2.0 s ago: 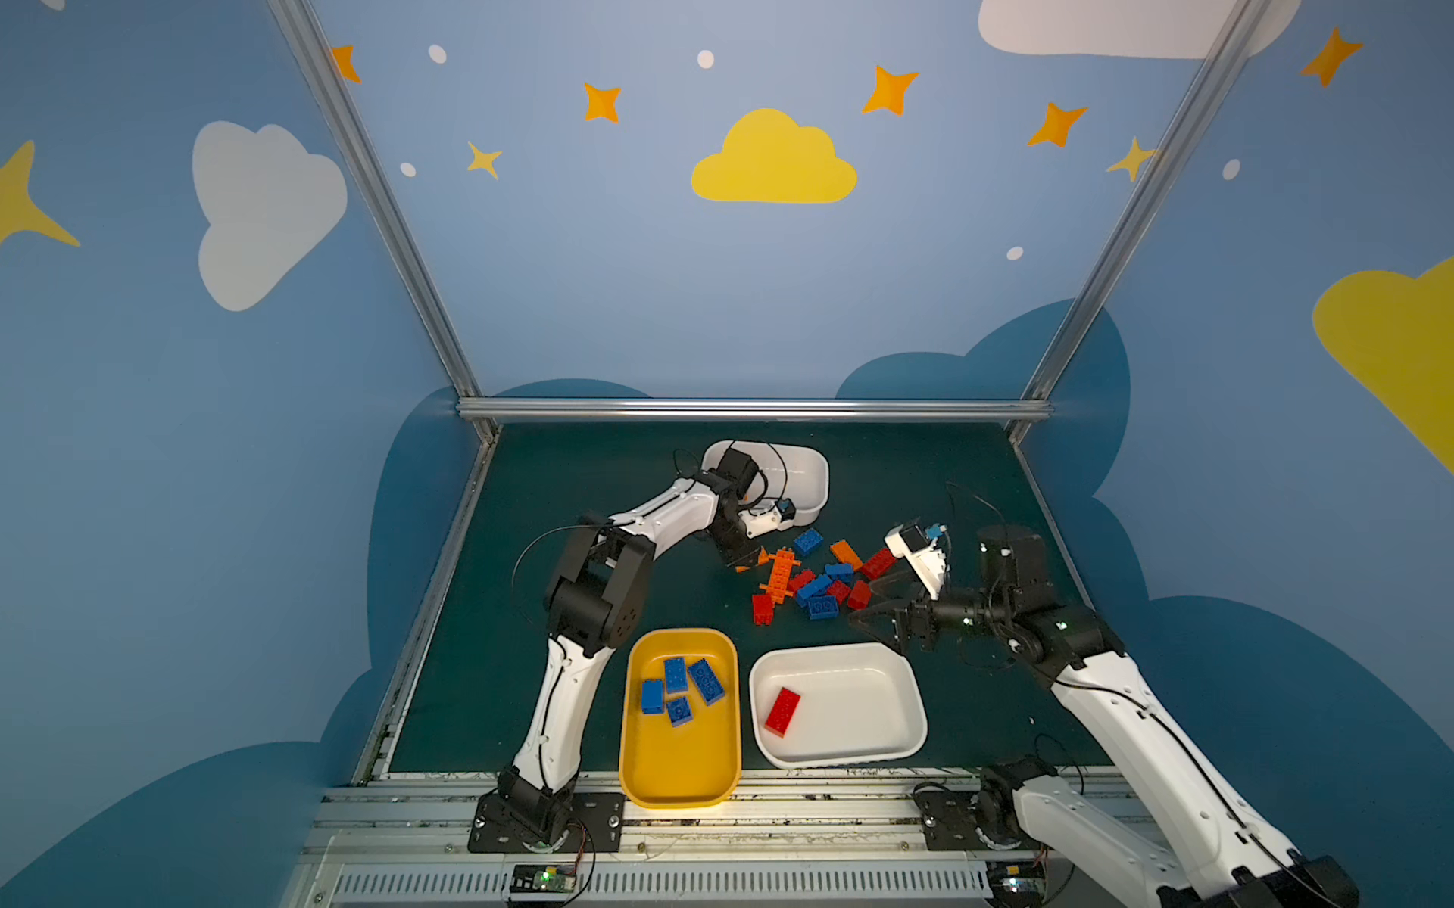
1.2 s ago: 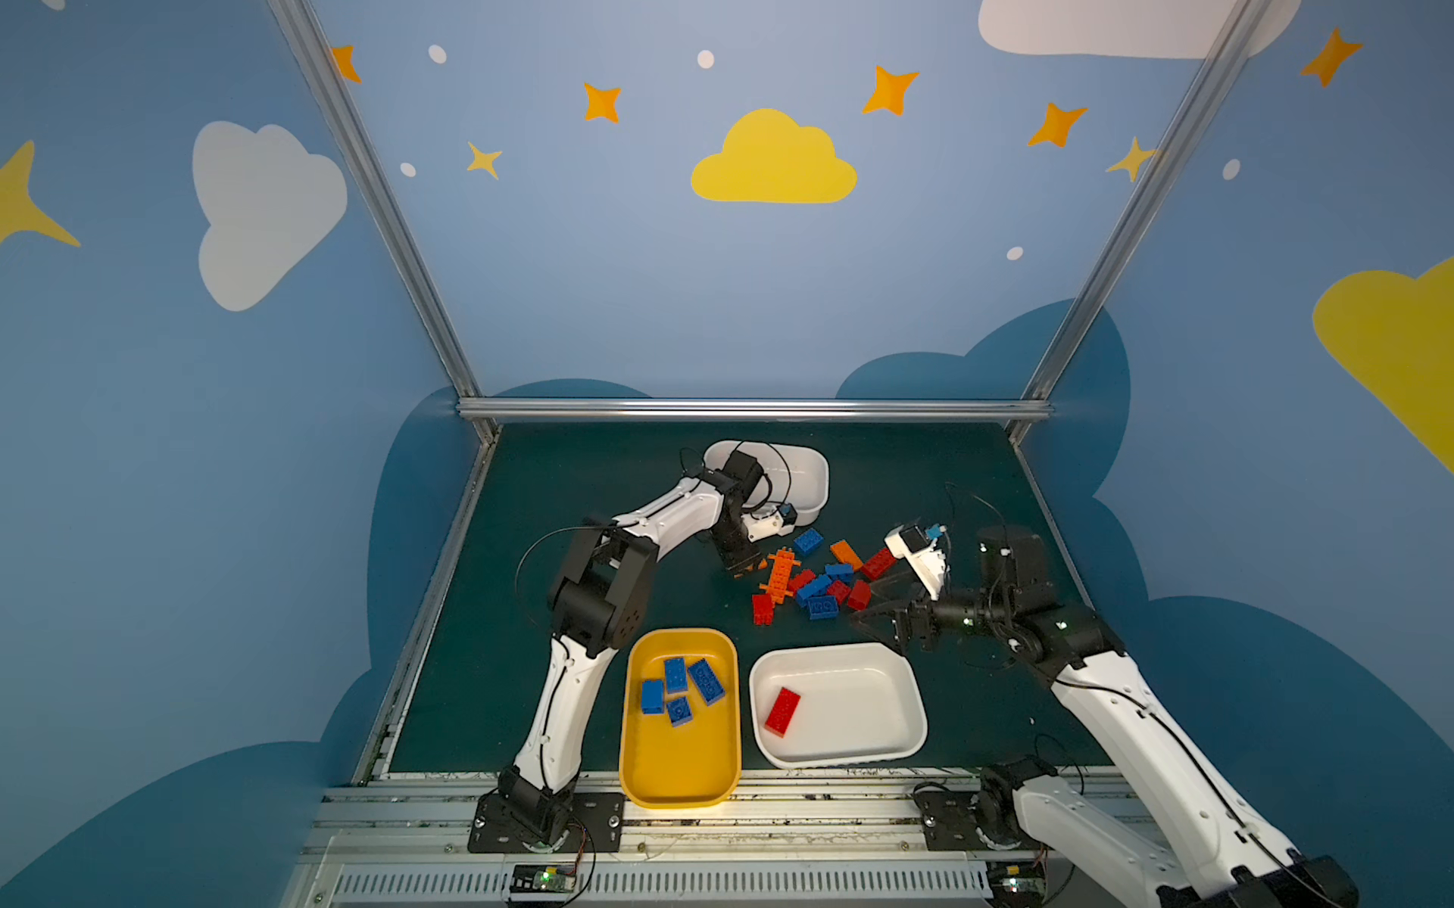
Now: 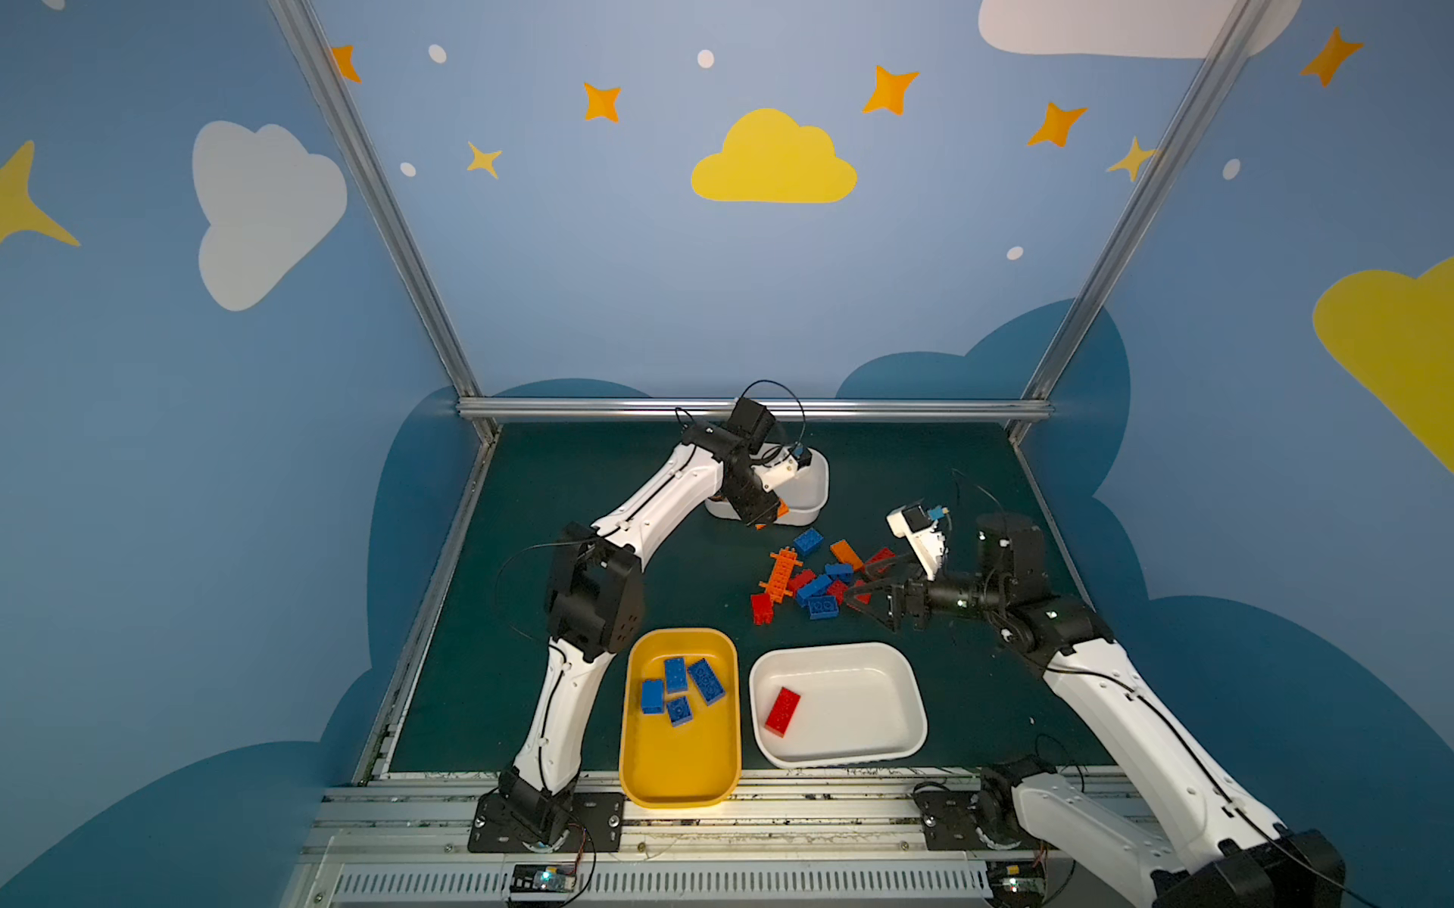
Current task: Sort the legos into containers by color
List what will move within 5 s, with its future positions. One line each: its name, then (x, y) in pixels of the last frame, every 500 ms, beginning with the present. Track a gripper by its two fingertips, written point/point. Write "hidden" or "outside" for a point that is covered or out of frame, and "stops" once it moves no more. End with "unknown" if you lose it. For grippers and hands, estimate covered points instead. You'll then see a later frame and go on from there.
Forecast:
red lego brick: (761, 608) (761, 608) (761, 608) (761, 608) (761, 608) (761, 608) (758, 609) (752, 611) (743, 609) hidden (822, 704)
robot's left gripper: (761, 505)/(769, 515) (760, 470)/(770, 477) (756, 466)/(771, 473) (747, 472)/(776, 481) (757, 556)/(794, 563) (749, 608)/(781, 611) (746, 607)/(772, 609) (739, 610)/(758, 611) (735, 606)/(750, 608) (790, 626)/(806, 633) (813, 697)/(826, 709)

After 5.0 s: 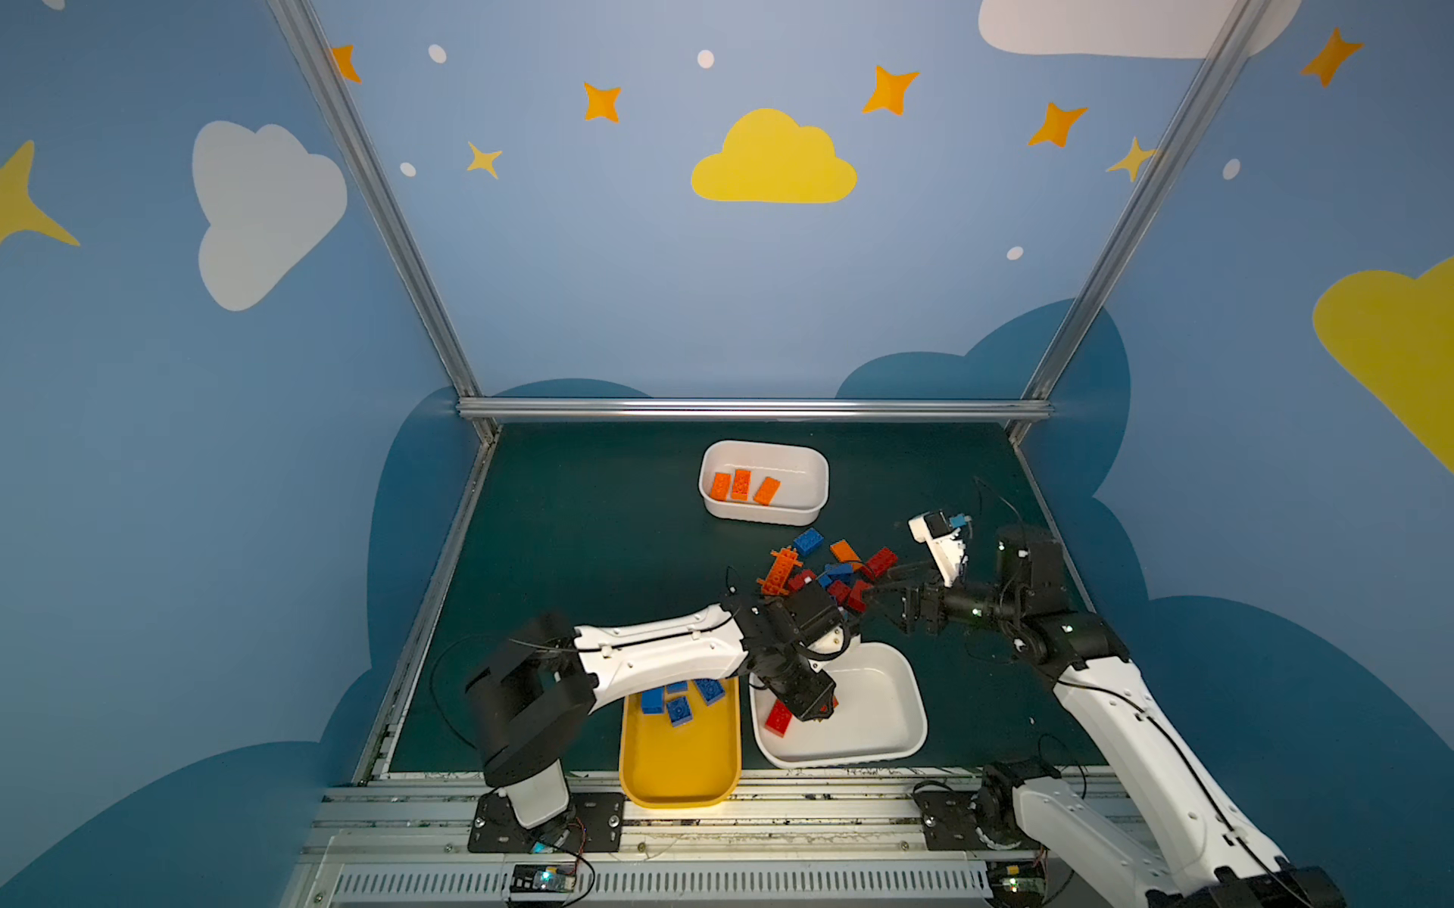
robot's left gripper: (815, 697)/(827, 709) (812, 680)/(833, 699) (778, 630)/(814, 652) (749, 592)/(787, 607) (761, 567)/(790, 580) (753, 567)/(775, 578) (753, 568)/(777, 579) (747, 563)/(770, 575) (734, 559)/(757, 570) (757, 557)/(782, 573) (757, 569)/(777, 582)

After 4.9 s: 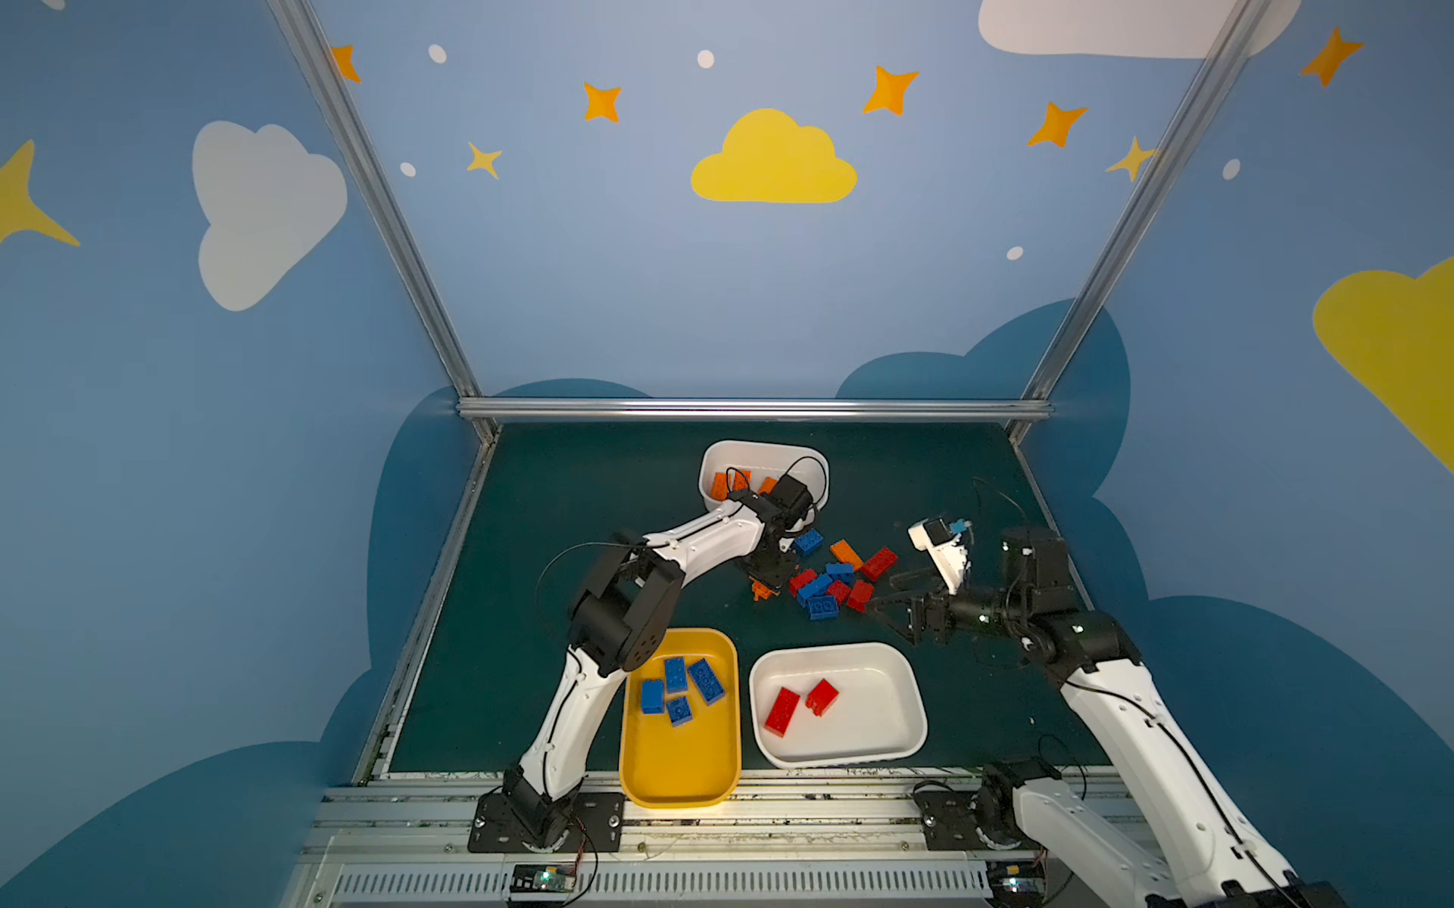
long orange lego chassis: (768, 574) (766, 571) (755, 575) (738, 621) (750, 559) (759, 502) (757, 487) (754, 484) hidden hidden (754, 484)
robot's left gripper: (756, 567)/(777, 580) (763, 567)/(774, 575) (753, 567)/(767, 574) (723, 637)/(739, 642) (737, 565)/(753, 565) (757, 490)/(771, 490) (754, 475)/(768, 477) (745, 480)/(777, 485) (733, 487)/(784, 497) (703, 549)/(751, 557) (683, 567)/(731, 570)
robot's right gripper: (867, 605)/(890, 582) (867, 605)/(890, 582) (866, 602)/(888, 580) (849, 617)/(865, 592) (844, 616)/(860, 591) (845, 595)/(864, 571) (849, 583)/(871, 560) (850, 583)/(872, 562) (845, 576)/(869, 561) (811, 561)/(849, 559) (795, 533)/(830, 537)

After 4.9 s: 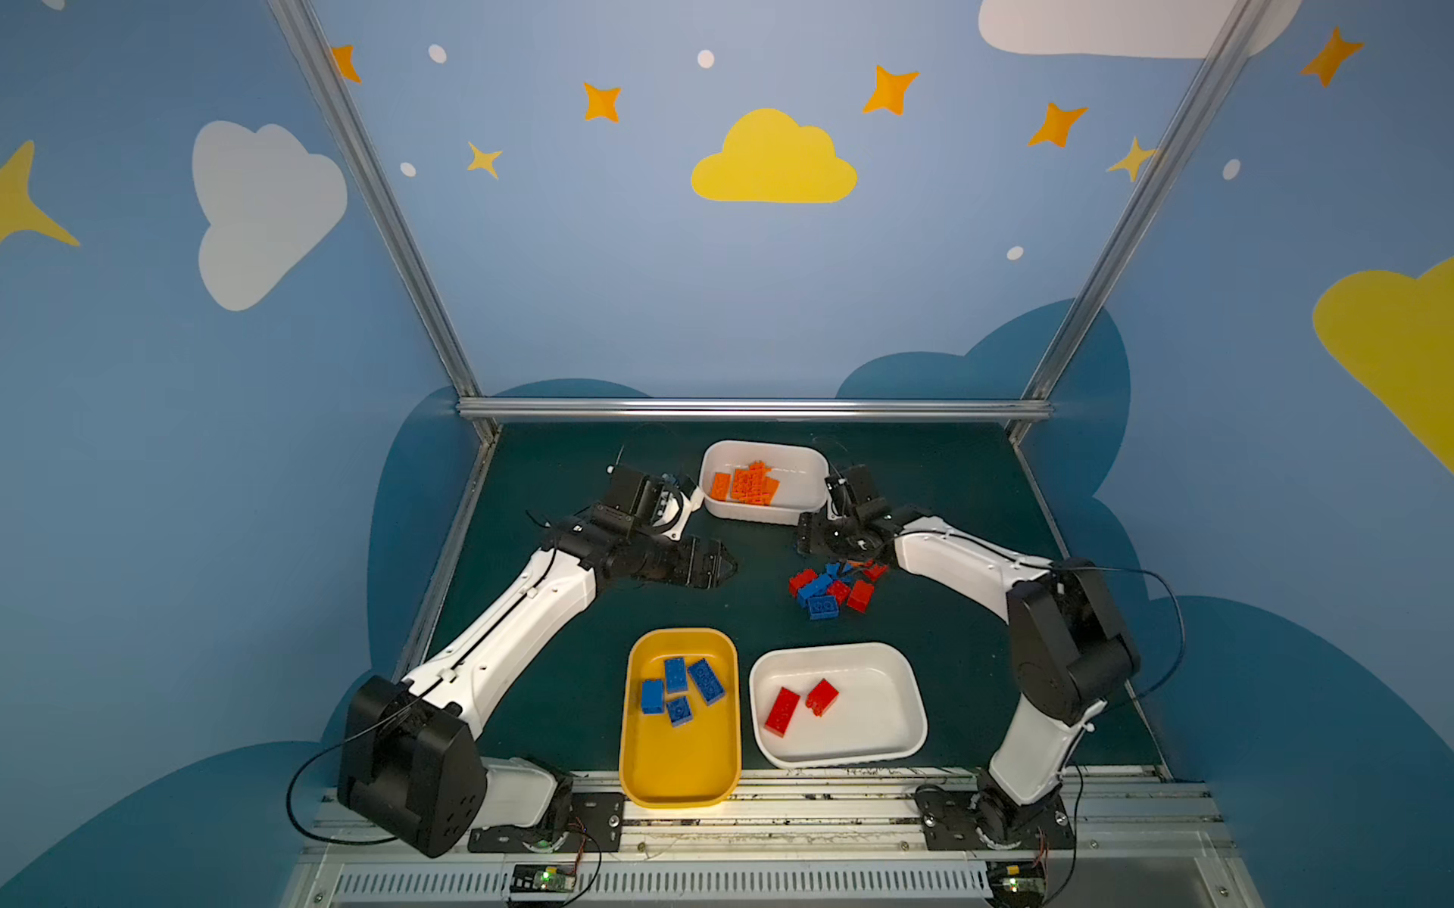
blue lego brick: (807, 543) hidden hidden hidden hidden hidden hidden (723, 678) (704, 723) stops
robot's right gripper: (796, 535)/(833, 540) (798, 537)/(832, 547) (797, 533)/(825, 546) (805, 535)/(830, 546) (812, 539)/(834, 548) (816, 541)/(830, 545) (796, 540)/(810, 538) (709, 698)/(711, 679) (702, 732)/(700, 695) (785, 608)/(800, 579) (792, 560)/(821, 559)

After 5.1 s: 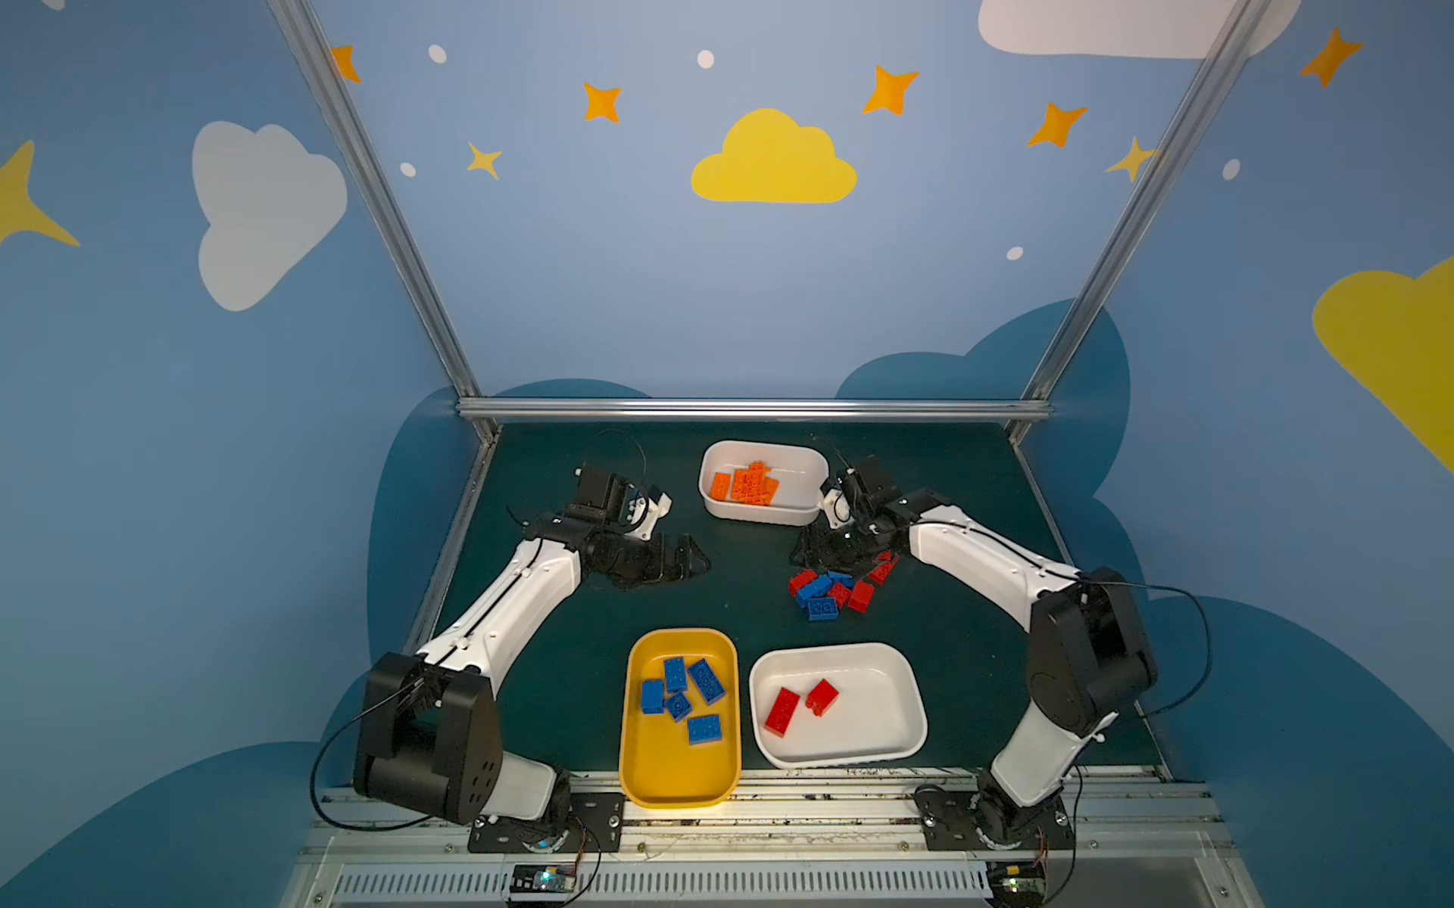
red lego brick: (800, 581) (799, 581) (797, 579) (796, 579) (797, 581) (796, 583) hidden (813, 590) (827, 713) (814, 738) (811, 745)
robot's right gripper: (790, 560)/(820, 565) (786, 568)/(816, 577) (783, 562)/(811, 571) (780, 561)/(808, 569) (790, 574)/(817, 582) (780, 572)/(803, 577) (792, 571)/(802, 571) (807, 589)/(814, 583) (826, 722)/(826, 709) (814, 739)/(811, 705) (806, 601)/(826, 583)

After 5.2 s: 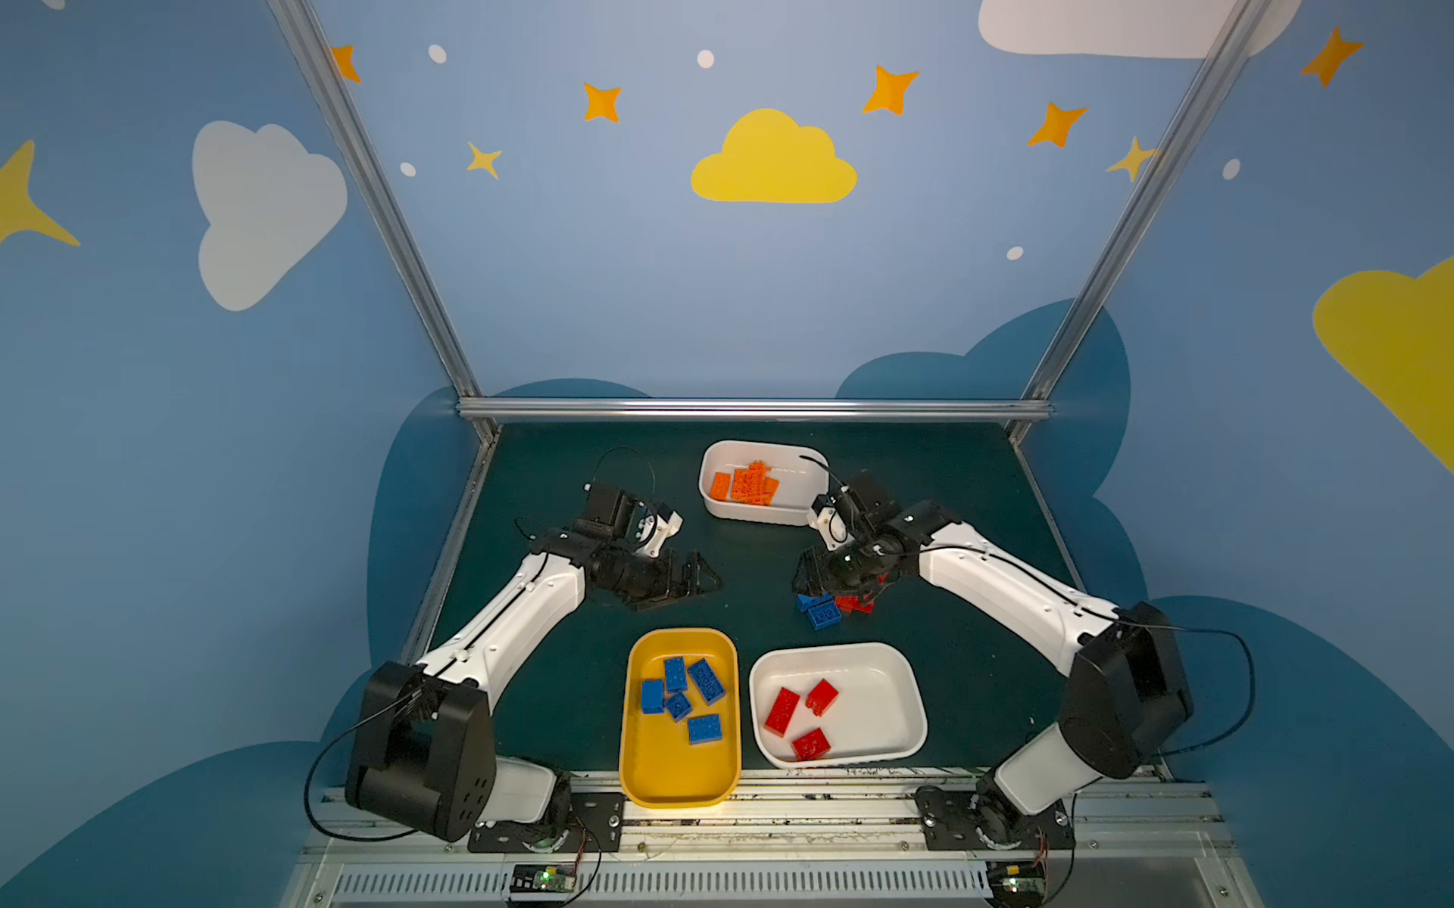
long blue lego brick: (816, 595) (816, 595) (816, 595) (816, 595) (816, 590) (791, 577) (714, 683) (673, 729) (659, 747) stops
robot's right gripper: (794, 586)/(822, 585) (804, 588)/(827, 606) (804, 585)/(822, 600) (804, 585)/(821, 598) (808, 584)/(817, 590) (789, 552)/(799, 553) (714, 701)/(715, 689) (670, 745)/(668, 731) (712, 692)/(714, 662) (820, 598)/(843, 589) (812, 593)/(839, 615)

